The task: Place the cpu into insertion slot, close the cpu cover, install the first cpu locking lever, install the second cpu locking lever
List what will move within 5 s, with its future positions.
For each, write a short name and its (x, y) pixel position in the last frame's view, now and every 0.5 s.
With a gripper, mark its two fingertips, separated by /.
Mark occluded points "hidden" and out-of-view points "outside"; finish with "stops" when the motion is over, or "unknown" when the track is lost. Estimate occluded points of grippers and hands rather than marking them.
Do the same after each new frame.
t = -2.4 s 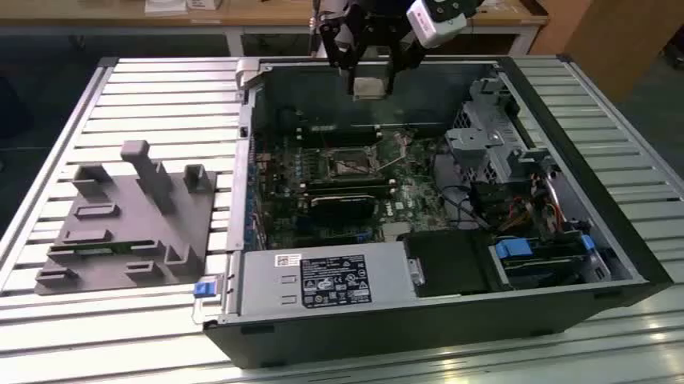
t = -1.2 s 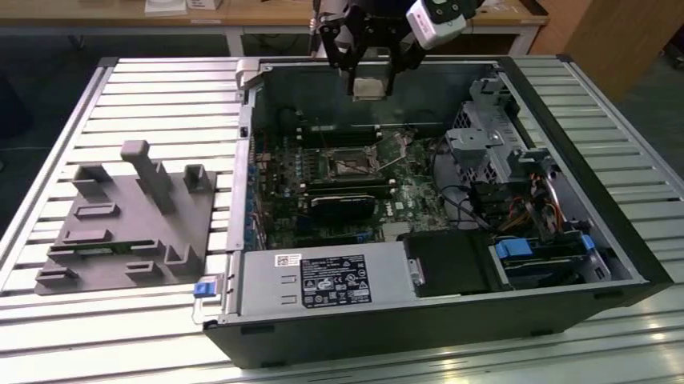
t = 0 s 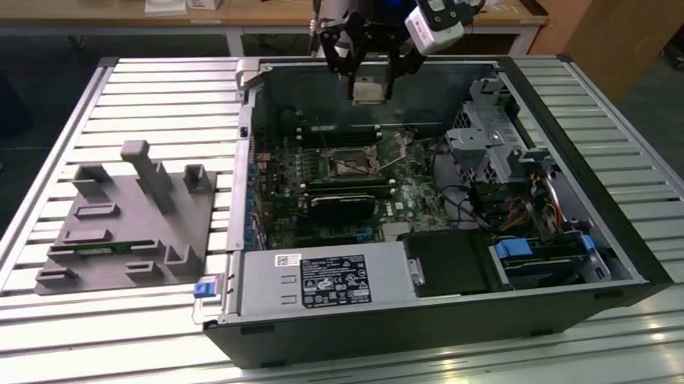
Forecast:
silver CPU chip: (369, 93) (368, 95) (368, 98) (368, 101) (368, 104) (367, 107) (367, 110) (367, 113) (367, 117) (366, 122) (365, 126)
gripper: (383, 104)/(353, 105) (383, 106)/(352, 107) (383, 109)/(352, 109) (383, 111)/(353, 111) (383, 114)/(353, 114) (382, 117)/(352, 117) (382, 119)/(352, 119) (381, 121)/(352, 122) (381, 125)/(352, 126) (380, 130)/(352, 130) (380, 133)/(351, 134)

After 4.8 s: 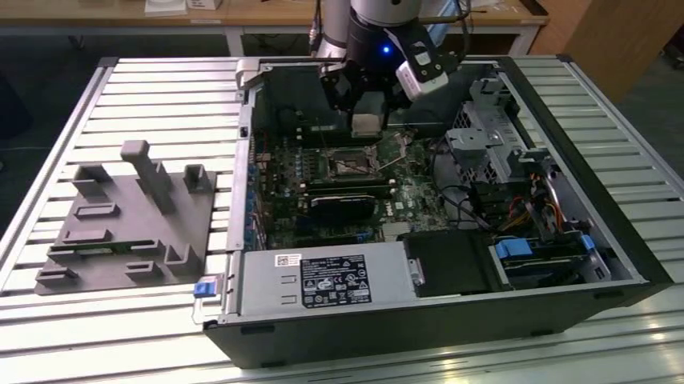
silver CPU chip: (366, 125) (365, 128) (364, 131) (364, 132) (363, 134) stops
gripper: (380, 132)/(352, 133) (379, 135)/(351, 136) (377, 138)/(350, 139) (377, 140)/(350, 141) (376, 141)/(349, 143) (375, 142)/(348, 144) stops

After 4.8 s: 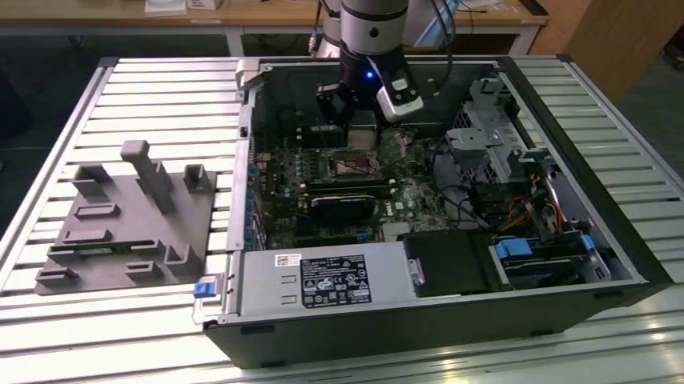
gripper: (375, 147)/(349, 146) (376, 148)/(349, 146) (376, 150)/(350, 145) (376, 151)/(351, 145) (376, 153)/(351, 145) (376, 154)/(352, 145) (376, 156)/(353, 145) (375, 157)/(354, 145) stops

